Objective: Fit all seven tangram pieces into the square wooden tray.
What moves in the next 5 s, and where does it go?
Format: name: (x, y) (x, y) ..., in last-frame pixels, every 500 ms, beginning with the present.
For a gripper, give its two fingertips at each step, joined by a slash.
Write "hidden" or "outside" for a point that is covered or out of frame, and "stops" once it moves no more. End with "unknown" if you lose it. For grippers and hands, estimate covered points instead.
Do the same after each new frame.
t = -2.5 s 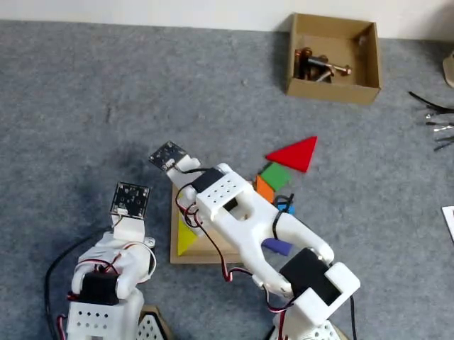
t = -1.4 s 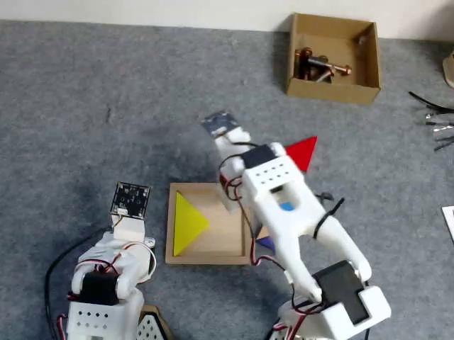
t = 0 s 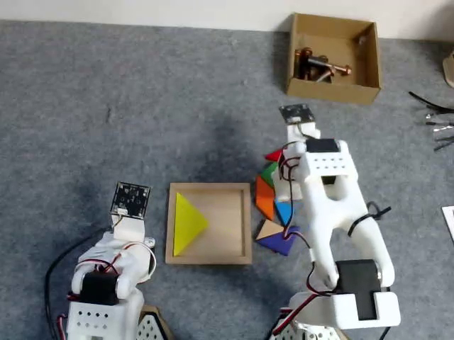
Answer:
red large triangle: (295, 154) (295, 154) (295, 154) (295, 154) (295, 156) (298, 163) (304, 164) (306, 170) (309, 176) (310, 181) (310, 183)
right gripper: (291, 181)/(301, 179) (304, 167)/(321, 167) (298, 151)/(321, 152) (291, 144)/(317, 146) (289, 151)/(316, 150) (292, 163)/(319, 161) (302, 161)/(328, 160) (300, 167)/(326, 164) (297, 173)/(324, 168) (296, 181)/(322, 172) (296, 190)/(319, 174)

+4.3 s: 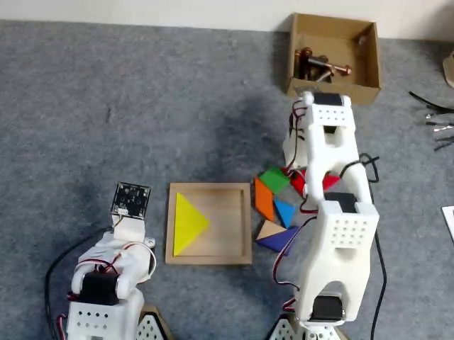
red large triangle: (311, 180) (310, 182) (311, 183) (310, 186) (309, 190) (308, 188) (300, 190) (286, 177) (269, 152) (220, 172) (216, 186)
green square: (274, 180) (274, 180) (274, 180) (273, 180) (272, 180) (272, 180) (268, 181) (265, 181) (265, 181) hidden (266, 180)
right gripper: (296, 176)/(323, 171) (296, 188)/(320, 174) (297, 189)/(318, 173) (299, 193)/(317, 176) (298, 201)/(317, 182) (297, 199)/(316, 182) (295, 196)/(310, 184) (282, 183)/(297, 171) (265, 160)/(279, 148) (216, 179)/(229, 165) (213, 193)/(226, 178)

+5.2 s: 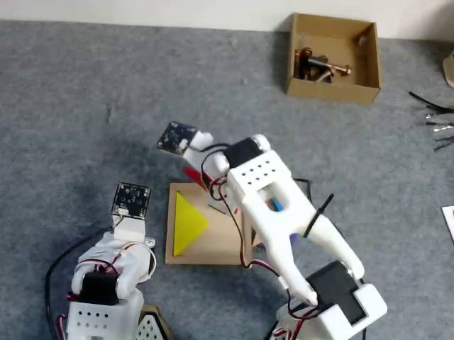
red large triangle: (216, 186) (216, 178) (215, 172) (213, 171) (214, 176) (216, 180) (216, 180) (220, 181) (223, 183) (213, 193) (210, 201)
left gripper: (125, 239)/(133, 240) (125, 239)/(133, 240) (125, 239)/(133, 240) (125, 239)/(133, 240) (120, 239)/(128, 239) (102, 240)/(110, 240) (94, 242)/(102, 240) stops
right gripper: (214, 193)/(226, 178) (214, 186)/(226, 171) (213, 180)/(225, 164) (211, 178)/(223, 163) (213, 183)/(224, 167) (214, 187)/(225, 171) (214, 188)/(225, 172) (218, 189)/(228, 173) (221, 192)/(232, 176) (220, 203)/(230, 185) (221, 209)/(232, 188)

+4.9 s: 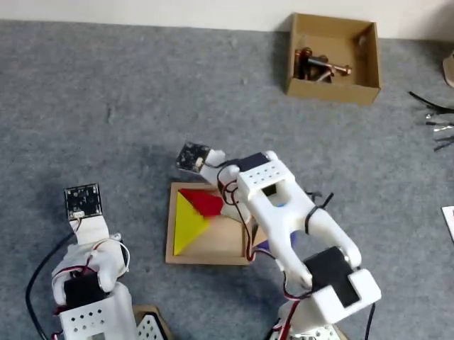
right gripper: (222, 210)/(233, 187) (217, 207)/(227, 192) (211, 210)/(221, 198) (206, 214)/(215, 205) (201, 219)/(209, 211) (211, 210)/(218, 203) (219, 207)/(227, 201) (211, 223)/(218, 217) (199, 224)/(206, 218) (212, 211)/(219, 205) (253, 197)/(262, 193)

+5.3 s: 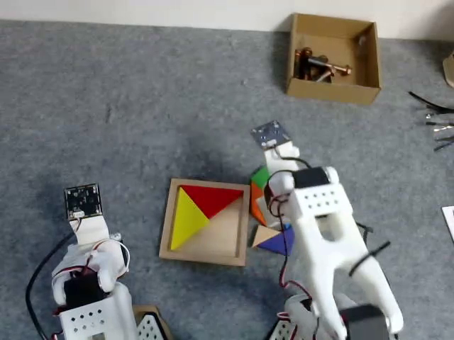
orange parallelogram: (260, 203) (260, 203) (260, 204) (263, 208) (267, 212) (267, 212) (268, 212) (267, 211) (264, 208) (253, 219) (230, 230)
right gripper: (274, 193)/(284, 189) (266, 180)/(283, 177) (253, 187)/(275, 185) (253, 197)/(276, 195) (256, 206)/(279, 205) (255, 210)/(279, 208) (258, 210)/(278, 208) (259, 208)/(277, 205) (256, 203)/(274, 199) (242, 220)/(258, 210) (219, 237)/(230, 221)

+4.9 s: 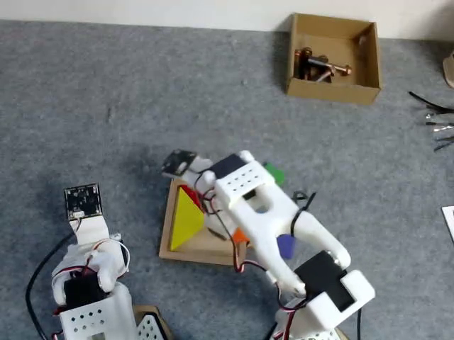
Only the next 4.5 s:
orange parallelogram: (230, 230) hidden hidden hidden hidden hidden hidden hidden hidden (200, 245)
right gripper: (221, 237)/(232, 221) (215, 238)/(221, 221) (209, 239)/(211, 222) (206, 240)/(208, 222) (202, 246)/(203, 228) (199, 251)/(199, 233) (199, 251)/(199, 234) (197, 251)/(197, 232) (199, 254)/(199, 232) (198, 232)/(204, 213)

